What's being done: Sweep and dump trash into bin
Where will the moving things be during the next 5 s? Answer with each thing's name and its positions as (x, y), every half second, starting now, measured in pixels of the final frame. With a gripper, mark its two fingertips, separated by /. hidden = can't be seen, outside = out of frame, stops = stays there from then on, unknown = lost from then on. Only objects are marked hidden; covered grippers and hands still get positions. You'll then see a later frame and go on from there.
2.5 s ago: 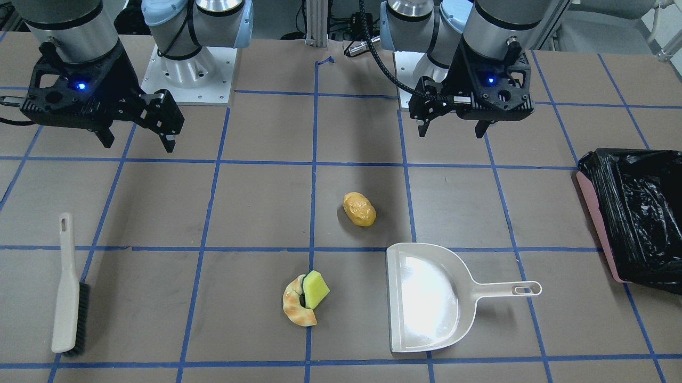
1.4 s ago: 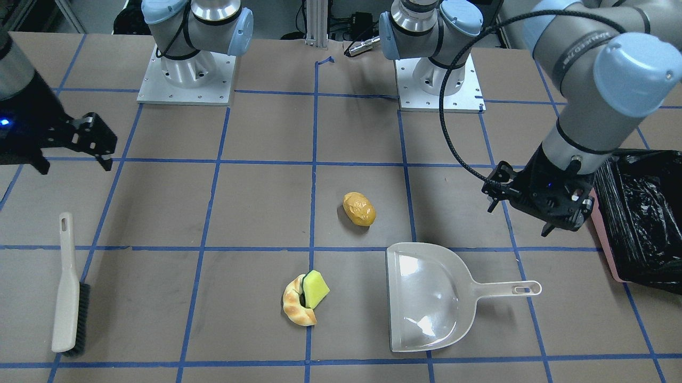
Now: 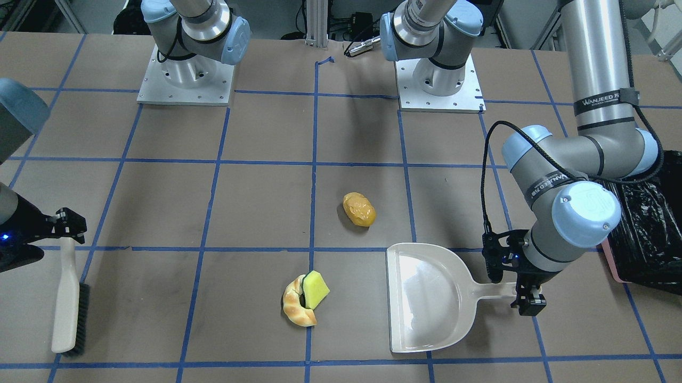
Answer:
white hand brush with black bristles: (69, 289) (69, 289) (69, 289) (72, 288) (78, 286) (98, 285) (120, 284) (156, 280) (218, 273) (270, 268) (308, 269)
white dustpan: (444, 296) (444, 296) (444, 296) (442, 296) (437, 297) (432, 295) stops
curved croissant: (296, 302) (296, 302) (296, 302) (296, 302) (296, 302) (296, 302) (296, 302) (296, 302) (296, 302) (307, 304) (334, 310)
yellow-green sponge: (314, 288) (314, 288) (314, 288) (314, 288) (314, 288) (314, 288) (314, 288) (314, 288) (314, 288) (325, 291) (351, 300)
robot's left gripper: (515, 306)/(508, 264) (514, 311)/(505, 271) (512, 307)/(504, 276) (508, 296)/(503, 282) (503, 295)/(498, 280) (489, 292)/(486, 278) stops
robot's right gripper: (84, 241)/(36, 256) (96, 242)/(52, 256) (87, 244)/(61, 252) (84, 244)/(61, 251) (81, 245)/(66, 249) (82, 244)/(69, 246) (142, 239)/(129, 240) (228, 226)/(215, 225) (267, 217)/(255, 216) (288, 218)/(277, 217) (314, 222)/(303, 220)

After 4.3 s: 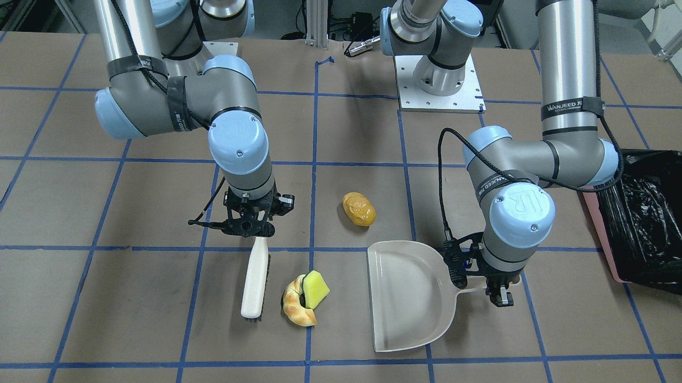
white hand brush with black bristles: (256, 268) (294, 269) (332, 269) (366, 262) (396, 249) (385, 240) (343, 239) (297, 222) (308, 208) (319, 193) (338, 194)
white dustpan: (427, 294) (427, 294) (427, 294) (428, 294) (428, 296) (430, 293) (440, 275) (443, 243) (437, 228) (431, 214) (429, 208)
curved croissant: (296, 302) (324, 308) (351, 313) (376, 318) (398, 321) (403, 319) (412, 302) (417, 268) (412, 253) (407, 239) (409, 233)
yellow-green sponge: (314, 288) (341, 296) (367, 305) (394, 314) (421, 324) (427, 323) (436, 307) (440, 271) (435, 256) (430, 241) (430, 232)
robot's left gripper: (492, 292)/(488, 278) (492, 292)/(488, 277) (491, 292)/(487, 277) (492, 292)/(488, 278) (492, 292)/(488, 278) (493, 291)/(489, 277) (507, 279)/(504, 264) (504, 241)/(501, 227) (492, 209)/(488, 196) (486, 202)/(483, 190) (487, 204)/(484, 192)
robot's right gripper: (279, 217)/(268, 216) (301, 221)/(290, 219) (342, 227)/(331, 224) (389, 227)/(378, 224) (417, 213)/(406, 210) (408, 200)/(398, 197) (362, 194)/(350, 191) (317, 169)/(305, 166) (312, 147)/(300, 144) (336, 149)/(326, 146) (347, 156)/(337, 154)

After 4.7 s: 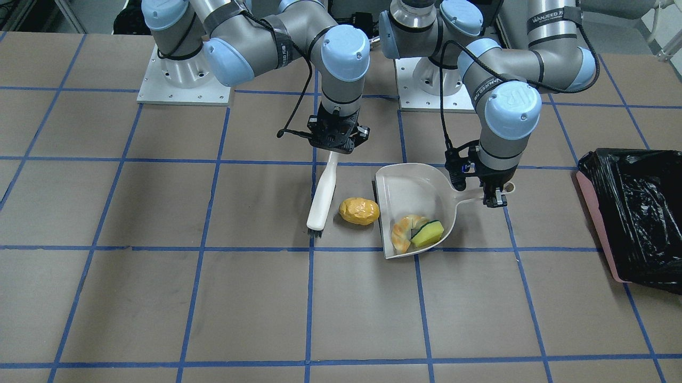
white hand brush with black bristles: (324, 187) (350, 199) (376, 210) (395, 218) (389, 215) (377, 216) (349, 214) (286, 221) (191, 253) (97, 285) (78, 291)
white dustpan: (428, 207) (429, 209) (429, 210) (429, 211) (426, 214) (428, 220) (429, 224) (451, 222) (511, 211) (571, 200) (612, 187)
yellow-orange potato: (359, 212) (380, 216) (401, 219) (416, 222) (410, 223) (400, 232) (397, 239) (423, 239) (489, 227) (556, 215) hidden
curved croissant: (405, 232) (413, 233) (420, 234) (425, 236) (421, 238) (417, 244) (418, 249) (444, 246) (509, 236) (574, 225) hidden
yellow-green sponge: (427, 234) (432, 231) (437, 228) (440, 226) (436, 226) (434, 233) (436, 237) (463, 234) (528, 222) (593, 210) hidden
robot's left gripper: (486, 203)/(483, 191) (487, 204)/(484, 192) (487, 204)/(483, 192) (487, 205)/(484, 193) (482, 208)/(479, 196) (481, 214)/(477, 202) (489, 219)/(485, 206) (496, 221)/(491, 209) (556, 215)/(549, 202) (631, 198)/(622, 186) outside
robot's right gripper: (342, 150)/(332, 148) (351, 163)/(341, 161) (382, 178)/(373, 176) (408, 185)/(397, 183) (401, 180)/(390, 178) (391, 181)/(381, 179) (364, 173)/(353, 171) (313, 169)/(301, 167) (231, 196)/(217, 195) (123, 231)/(109, 230) (96, 256)/(82, 256)

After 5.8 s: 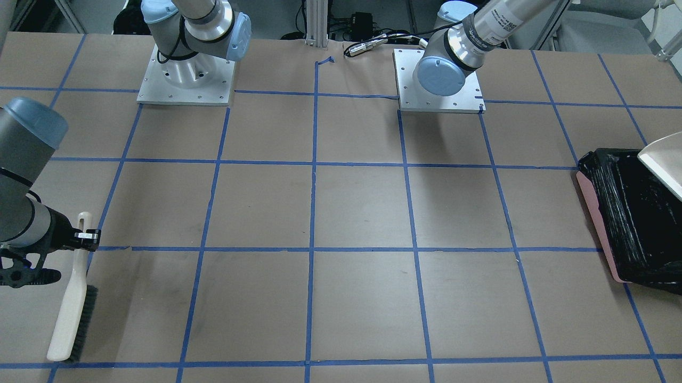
white hand brush with black bristles: (74, 293) (76, 291) (79, 289) (80, 284) (81, 276) stops
white dustpan: (673, 166) (674, 171) (675, 176) (675, 179) (674, 181) (617, 215) (549, 256) (481, 297) (461, 306) (455, 305) (449, 304)
robot's left gripper: outside outside outside outside outside outside (634, 278)/(626, 263) (538, 311)/(534, 295) (518, 312)/(515, 297) (511, 315)/(506, 291) (511, 313)/(494, 269)
robot's right gripper: (94, 248)/(81, 248) (96, 242)/(83, 242) (97, 242)/(83, 242) (105, 240)/(62, 241) (101, 236)/(55, 236) (72, 210)/(20, 203) (88, 196)/(31, 186) (140, 192)/(85, 179) (163, 170)/(108, 161) (174, 162)/(118, 158) (174, 162)/(118, 158)

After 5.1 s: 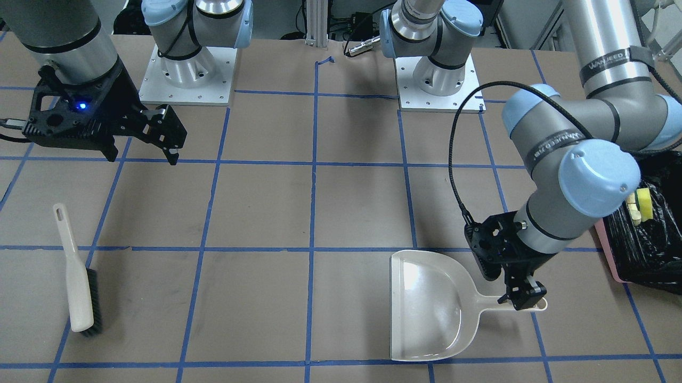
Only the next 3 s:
robot's left gripper: (503, 302)/(482, 257) (476, 233)/(433, 200) (480, 160)/(427, 143) (499, 143)/(444, 132) (506, 140)/(451, 132) stops

